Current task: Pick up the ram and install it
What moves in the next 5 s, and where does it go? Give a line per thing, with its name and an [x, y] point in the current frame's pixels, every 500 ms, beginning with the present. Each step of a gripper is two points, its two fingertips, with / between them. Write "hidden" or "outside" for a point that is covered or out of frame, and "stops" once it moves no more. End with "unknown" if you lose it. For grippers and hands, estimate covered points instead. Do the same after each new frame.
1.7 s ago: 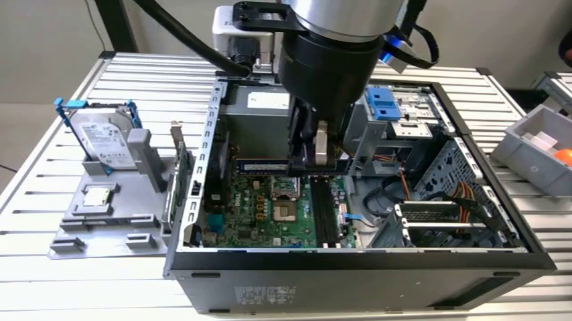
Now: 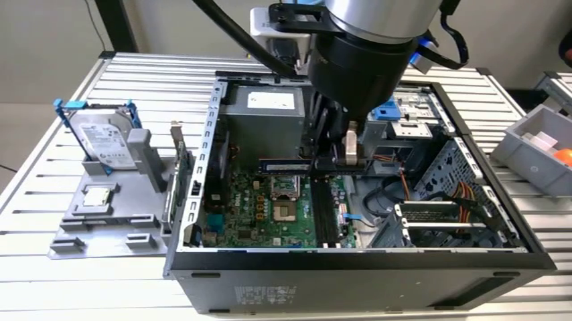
blue RAM stick: [316, 167] [317, 167] [319, 167] [321, 167] [323, 167] [327, 167] [332, 167] [338, 167] [345, 167] [352, 167] [358, 166]
gripper: [315, 171]/[315, 171] [320, 171]/[320, 171] [322, 171]/[322, 171] [322, 171]/[322, 171] [323, 171]/[323, 171] [326, 171]/[326, 171] [331, 171]/[331, 171] [336, 171]/[336, 171] [342, 171]/[342, 171] [348, 171]/[348, 171] [355, 171]/[355, 171]

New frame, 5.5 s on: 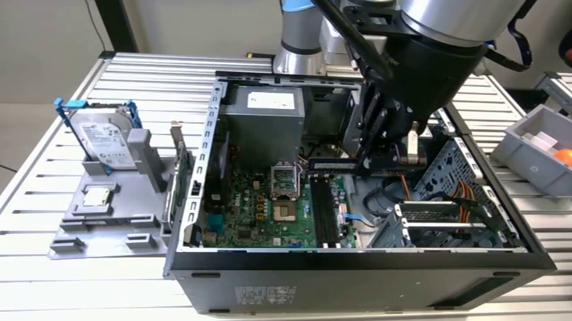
blue RAM stick: [364, 166] [364, 165] [365, 164] [367, 161] [370, 157] [372, 152] [374, 147] stops
gripper: [360, 170]/[360, 170] [361, 169]/[361, 169] [363, 168]/[363, 168] [365, 166]/[365, 166] [367, 162]/[367, 162] [368, 156]/[368, 156] [370, 151]/[370, 151] stops

